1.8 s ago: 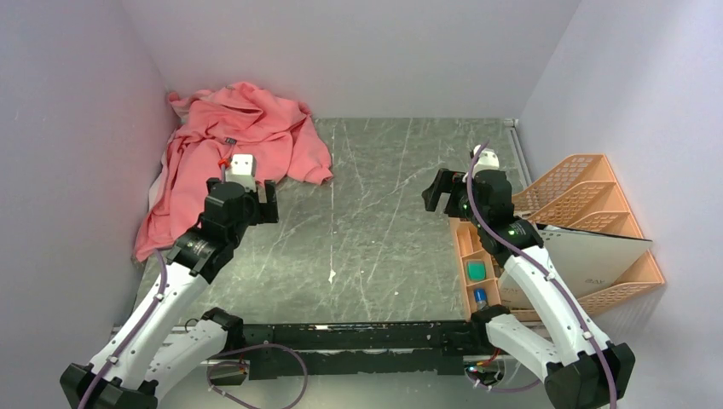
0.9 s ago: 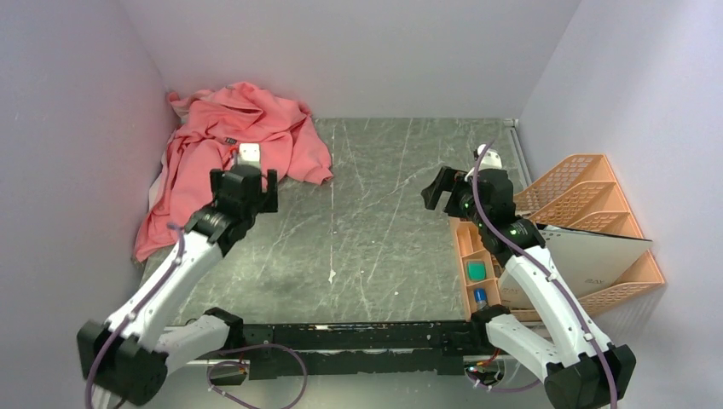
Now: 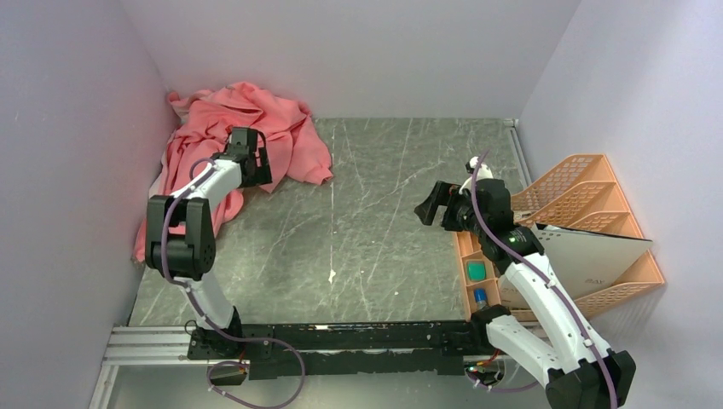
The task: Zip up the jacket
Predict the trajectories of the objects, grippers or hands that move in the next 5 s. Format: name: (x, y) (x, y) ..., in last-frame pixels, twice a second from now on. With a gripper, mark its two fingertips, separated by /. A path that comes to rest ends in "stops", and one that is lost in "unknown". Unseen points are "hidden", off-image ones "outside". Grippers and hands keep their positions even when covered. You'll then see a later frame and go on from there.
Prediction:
pink jacket: (226, 156) (228, 155) (240, 156) (260, 177) (284, 196) (299, 208) (299, 208) (299, 208) (299, 208) stops
robot's left gripper: (230, 187)/(260, 182) (249, 184)/(250, 184) (259, 152)/(260, 152) (319, 172)/(319, 172) (360, 202)/(385, 212) (221, 184)/(248, 173) (197, 224)/(225, 208) (216, 250)/(239, 230) (225, 255)/(245, 234) (227, 256)/(248, 236) (234, 259)/(253, 238)
robot's right gripper: (417, 209)/(445, 213) (418, 210)/(446, 214) (429, 209)/(458, 215) (432, 206)/(461, 214) (433, 208)/(462, 214) (402, 218)/(428, 217) (291, 280)/(317, 257) (274, 318)/(296, 295) (285, 309)/(303, 293) (299, 286)/(299, 285) (295, 271)/(296, 271)

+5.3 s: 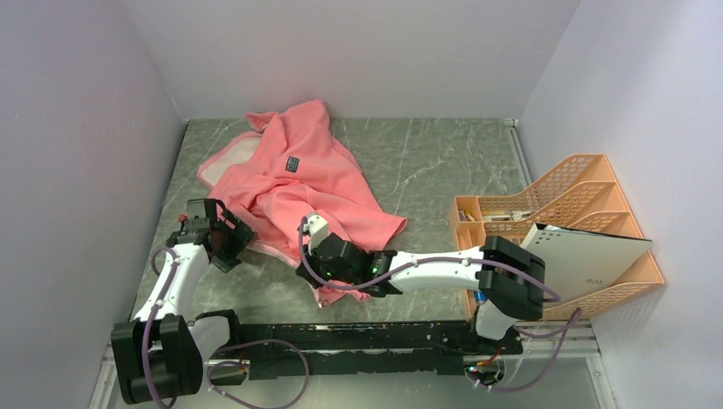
pink jacket: (300, 200) (301, 196) (298, 191) (285, 189) (285, 187) (316, 196) (318, 195) (320, 193) (317, 190) stops
robot's left gripper: (240, 260)/(257, 238) (248, 238)/(248, 237) (229, 166)/(230, 166) (181, 116)/(182, 115) (315, 92)/(316, 92) (417, 156)/(418, 156) (450, 135)/(451, 135) (415, 142)/(416, 142) (356, 147)/(356, 147) (280, 118)/(301, 111) (221, 139)/(246, 123)
robot's right gripper: (297, 271)/(298, 270) (304, 273)/(304, 272) (291, 232)/(291, 231) (246, 229)/(247, 228) (344, 193)/(345, 193) (404, 221)/(404, 221) (440, 209)/(440, 209) (409, 208)/(409, 208) (345, 222)/(347, 221) (335, 232)/(359, 223) (348, 216)/(376, 216)

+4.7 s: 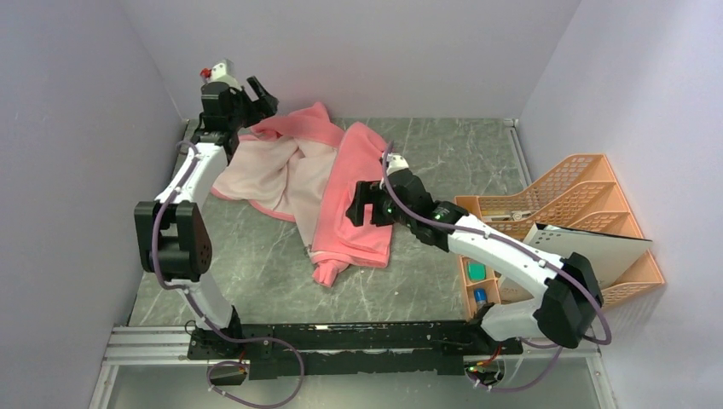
pink jacket: (315, 186) (315, 186) (315, 186) (315, 186) (316, 186) (321, 186) (324, 189) (327, 203) (330, 218) stops
robot's left gripper: (251, 111)/(276, 101) (207, 176)/(230, 159) (212, 202)/(235, 185) (217, 205)/(236, 191) (231, 195)/(231, 195) (236, 176)/(236, 176) (308, 217)/(309, 218) (324, 268)/(353, 280) (280, 202)/(311, 197) (227, 206)/(251, 187) (230, 226)/(254, 208)
robot's right gripper: (348, 213)/(376, 210) (335, 239)/(364, 237) (363, 231)/(370, 231) (372, 231)/(383, 231) (343, 237)/(364, 231) (328, 237)/(353, 227) (368, 204)/(394, 203) (375, 205)/(401, 206) (375, 210)/(400, 209) (316, 276)/(338, 258) (288, 313)/(307, 290)

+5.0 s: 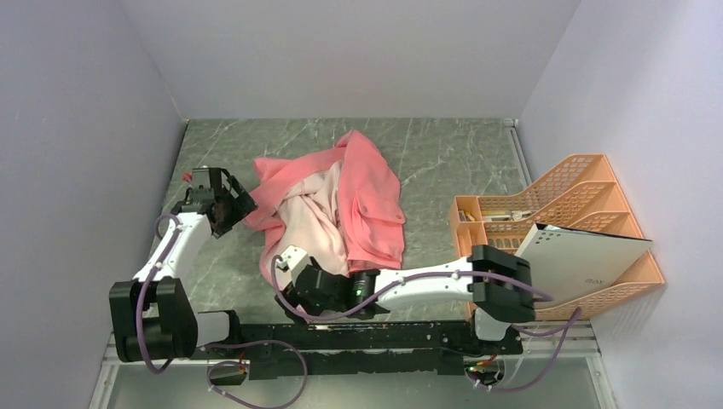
pink jacket: (330, 220) (330, 218) (324, 213) (318, 208) (313, 205) (298, 190) (268, 196) (286, 218) stops
robot's left gripper: (231, 226)/(254, 208) (249, 223)/(255, 218) (239, 188)/(239, 187) (192, 129)/(192, 128) (215, 115)/(215, 114) (200, 76)/(201, 75) (130, 76)/(131, 75) (233, 123)/(234, 123) (255, 134)/(266, 132) (242, 133)/(271, 124) (244, 202)/(273, 190)
robot's right gripper: (287, 314)/(306, 290) (289, 311)/(302, 295) (312, 281)/(313, 281) (292, 288)/(292, 288) (295, 279)/(296, 278) (256, 256)/(256, 256) (223, 261)/(224, 260) (304, 267)/(304, 267) (314, 263)/(318, 260) (330, 237)/(352, 229) (338, 227)/(364, 221)

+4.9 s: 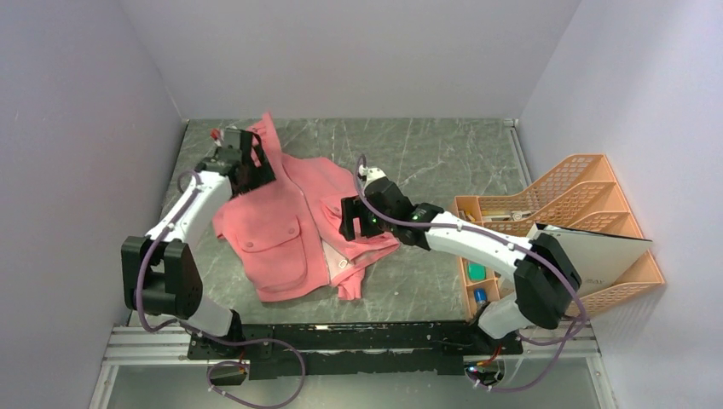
pink jacket: (289, 220) (295, 217) (323, 198) (339, 187) stops
robot's left gripper: (238, 193)/(267, 180) (261, 217)/(290, 210) (305, 201)/(333, 203) (321, 177)/(349, 180) (270, 177)/(301, 171) (271, 188)/(302, 186) (274, 199)/(304, 196) (283, 215)/(311, 213) stops
robot's right gripper: (340, 230)/(366, 223) (334, 226)/(350, 222) (365, 226)/(380, 226) (375, 209)/(396, 209) (374, 205)/(398, 204) (371, 208)/(396, 210) (358, 219)/(381, 221) (347, 232)/(359, 233) (348, 235)/(357, 236) (351, 237)/(360, 239) (347, 233)/(355, 234)

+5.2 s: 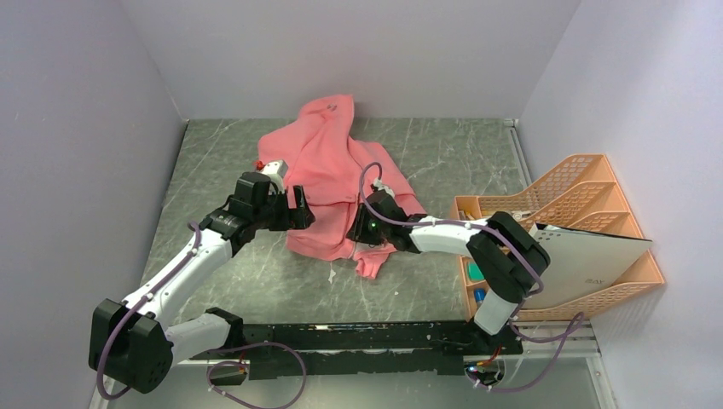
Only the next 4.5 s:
robot's left gripper: (286, 219)/(314, 218) (288, 219)/(315, 219) (311, 221)/(331, 225) (327, 236)/(345, 240) (323, 234)/(345, 236) (331, 239)/(349, 239) (339, 239)/(348, 239) (345, 239)/(347, 239) stops
robot's right gripper: (347, 235)/(355, 237) (345, 234)/(348, 235) (347, 221)/(347, 221) (339, 218)/(339, 218) (337, 215)/(337, 215) (336, 216)/(336, 216) (336, 216)/(336, 216) (337, 217)/(337, 217) (338, 219)/(342, 219) (341, 228)/(341, 228)

